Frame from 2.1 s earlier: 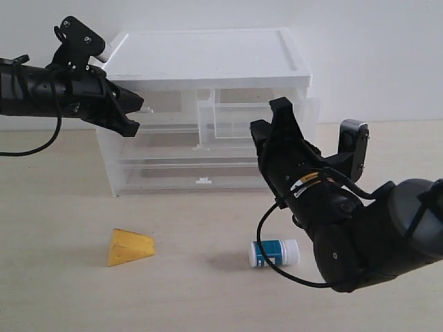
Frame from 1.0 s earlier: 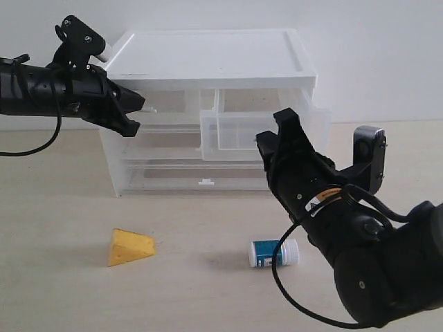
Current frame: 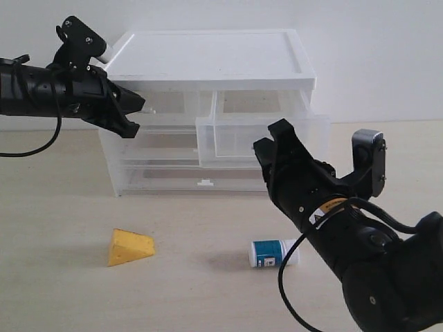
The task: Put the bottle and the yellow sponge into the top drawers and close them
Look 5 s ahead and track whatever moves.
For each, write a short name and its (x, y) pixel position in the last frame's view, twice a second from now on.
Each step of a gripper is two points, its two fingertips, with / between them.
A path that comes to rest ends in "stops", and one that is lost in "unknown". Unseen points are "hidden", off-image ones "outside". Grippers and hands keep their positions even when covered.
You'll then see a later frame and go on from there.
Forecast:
white bottle with teal label: (274, 253) (274, 253) (274, 253) hidden (274, 253) (274, 253) (274, 253) (271, 254) (262, 257) (251, 220) (239, 126)
robot's right gripper: (258, 147)/(258, 147) (223, 130)/(238, 154) (199, 188)/(231, 192) (230, 268)/(259, 245) (239, 284)/(256, 247) (256, 271)/(270, 236) (261, 263)/(274, 230) (267, 266)/(275, 244) (258, 298)/(268, 274) (241, 258)/(254, 229) (241, 141)/(255, 114)

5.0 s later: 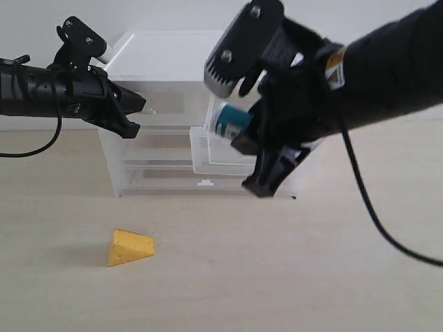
white bottle with teal label: (239, 126) (264, 102) (255, 78) (265, 91) (262, 84) (258, 88) (258, 96) (255, 122) (252, 140) stops
robot's left gripper: (140, 102)/(142, 103) (149, 103)/(150, 105) stops
robot's right gripper: (241, 141)/(255, 114) (263, 119)/(274, 94) (257, 94)/(267, 68) (264, 107)/(269, 83) (259, 95)/(267, 72) (255, 104)/(263, 81) (258, 114)/(266, 91) (253, 115)/(264, 86) (251, 98)/(267, 74) (242, 127)/(278, 117) (252, 178)/(290, 172)

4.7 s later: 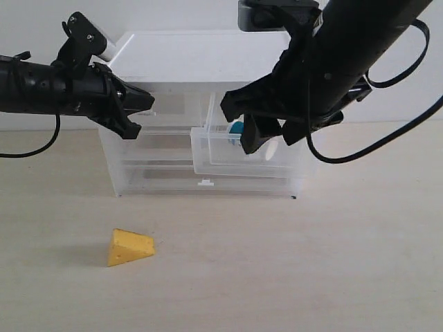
white bottle with teal label: (252, 140) (254, 138) (256, 136) (258, 132) (258, 123) (256, 115) (255, 104) stops
small clear plastic drawer: (255, 137) (258, 135) (260, 134) (262, 131) (261, 124) (259, 117) (255, 109) stops
robot's left gripper: (151, 101)/(152, 103) (151, 101)/(152, 103) (151, 101)/(152, 103) (148, 101)/(150, 103) (147, 102)/(148, 103) (147, 102)/(148, 103) (147, 102)/(148, 103) (147, 102)/(148, 103) (146, 102)/(148, 103) (151, 109)/(153, 110) (158, 124)/(160, 125)
robot's right gripper: (245, 145)/(282, 138) (249, 185)/(286, 180) (239, 171)/(274, 167) (237, 155)/(272, 150) (240, 151)/(274, 144) (243, 139)/(275, 131) (239, 126)/(269, 119) (241, 118)/(271, 111) (260, 127)/(279, 121) (287, 137)/(288, 137) (278, 146)/(279, 146)

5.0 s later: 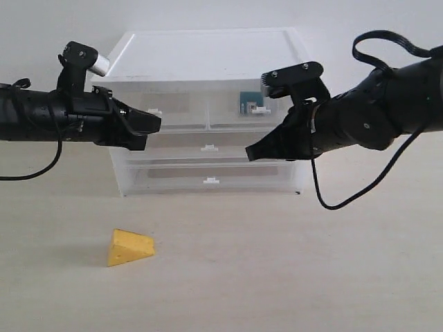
robot's left gripper: (158, 124)/(160, 125) (141, 117)/(142, 118) (147, 110)/(149, 111) (149, 121)/(151, 122) (131, 111)/(132, 112) (112, 128)/(113, 129) (126, 108)/(127, 111) (148, 150)/(148, 152) (145, 121)/(146, 123) (148, 113)/(153, 128) (152, 111)/(156, 127)
robot's right gripper: (278, 146)/(279, 146) (293, 121)/(293, 121) (272, 109)/(272, 108) (277, 106)/(277, 106) (288, 101)/(288, 101) stops

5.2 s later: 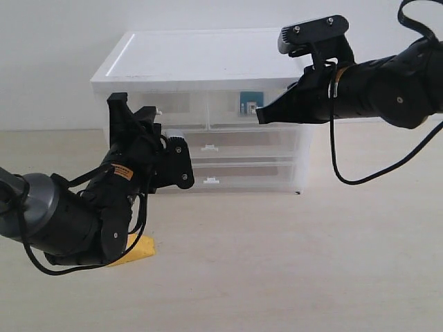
robot's left gripper: (151, 111)/(156, 127) (151, 111)/(156, 127) (142, 112)/(147, 128) (153, 110)/(158, 127) (147, 103)/(153, 119) (159, 99)/(165, 115) (163, 110)/(164, 112) (162, 109)/(163, 112) (162, 113)/(163, 116) (159, 120)/(160, 123) (164, 125)/(164, 127)

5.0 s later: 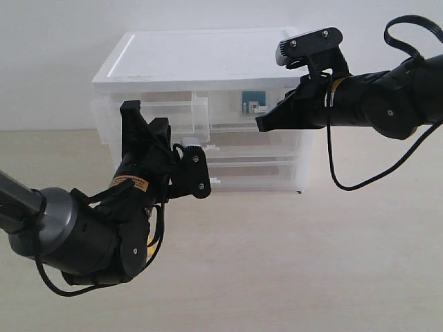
small clear plastic drawer: (154, 116) (154, 119) (153, 122) stops
robot's left gripper: (164, 125)/(164, 127) (163, 129)/(164, 132) (165, 135)/(165, 138) (161, 139)/(162, 142) (169, 156)/(170, 158) (155, 162)/(156, 164) (102, 173)/(105, 175) (97, 200)/(99, 202) (108, 200)/(110, 202) (105, 212)/(106, 215) (109, 221)/(110, 223)

